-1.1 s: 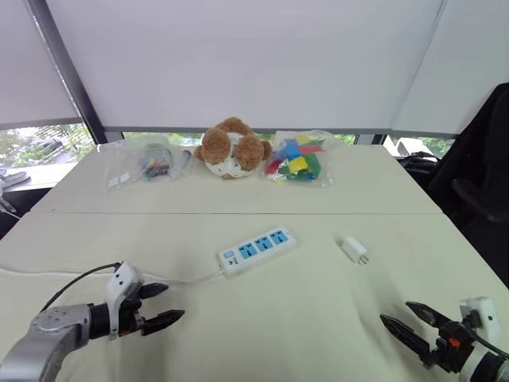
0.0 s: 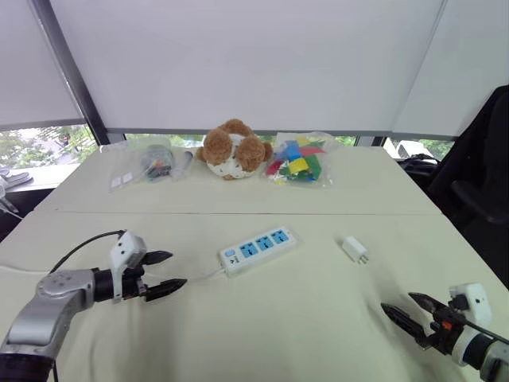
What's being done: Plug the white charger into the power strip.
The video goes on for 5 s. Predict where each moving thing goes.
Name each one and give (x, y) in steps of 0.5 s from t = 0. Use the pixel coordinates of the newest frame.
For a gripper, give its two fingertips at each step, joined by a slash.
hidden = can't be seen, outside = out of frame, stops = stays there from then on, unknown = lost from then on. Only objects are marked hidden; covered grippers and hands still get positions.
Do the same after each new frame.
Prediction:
white and blue power strip: (257, 251) (260, 250) (263, 249) (268, 259) (279, 273) (282, 271) (283, 268) (283, 266) (283, 269) (281, 274) (276, 278)
white charger: (355, 250) (357, 250) (360, 251) (360, 251) (367, 252) (370, 254) (371, 255) (372, 254) (372, 246) (329, 219) (305, 249)
left gripper: (188, 280)/(173, 255) (218, 275)/(207, 247) (247, 269)/(235, 244) (245, 276)/(237, 249) (250, 286)/(247, 255) (253, 286)/(250, 256) (256, 285)/(250, 256) (258, 285)/(251, 256) (257, 287)/(251, 257) (252, 288)/(248, 259) (244, 289)/(244, 261)
right gripper: (380, 303)/(408, 293) (372, 295)/(397, 280) (360, 294)/(383, 275) (383, 271)/(410, 255) (361, 224)/(373, 216) (357, 236)/(369, 227) (353, 250)/(368, 239) (353, 254)/(365, 246) (351, 246)/(363, 237) (314, 213)/(317, 206) (293, 243)/(296, 234)

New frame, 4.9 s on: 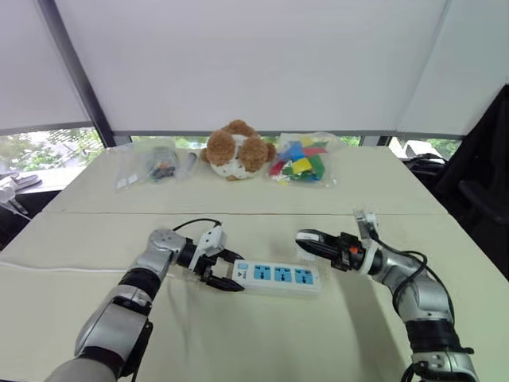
white and blue power strip: (276, 277) (274, 281) (273, 282) (272, 283) (267, 288) (263, 291) (268, 292) (271, 291) (272, 290) stops
white charger: (307, 247) (295, 258) (299, 263) (300, 269) (295, 274) (290, 278) (297, 279) (303, 278) stops
left gripper: (244, 289)/(244, 260) (241, 291)/(242, 262) (240, 292)/(242, 262) (239, 294)/(241, 264) (236, 300)/(236, 270) (232, 303)/(233, 273) (237, 303)/(239, 273) stops
right gripper: (295, 240)/(298, 232) (284, 252)/(287, 242) (288, 258)/(291, 248) (289, 264)/(291, 253) (284, 272)/(285, 260) (279, 277)/(281, 264) (286, 277)/(288, 265) (292, 287)/(299, 269) (291, 279)/(295, 264) (291, 273)/(293, 260) (289, 274)/(290, 261)

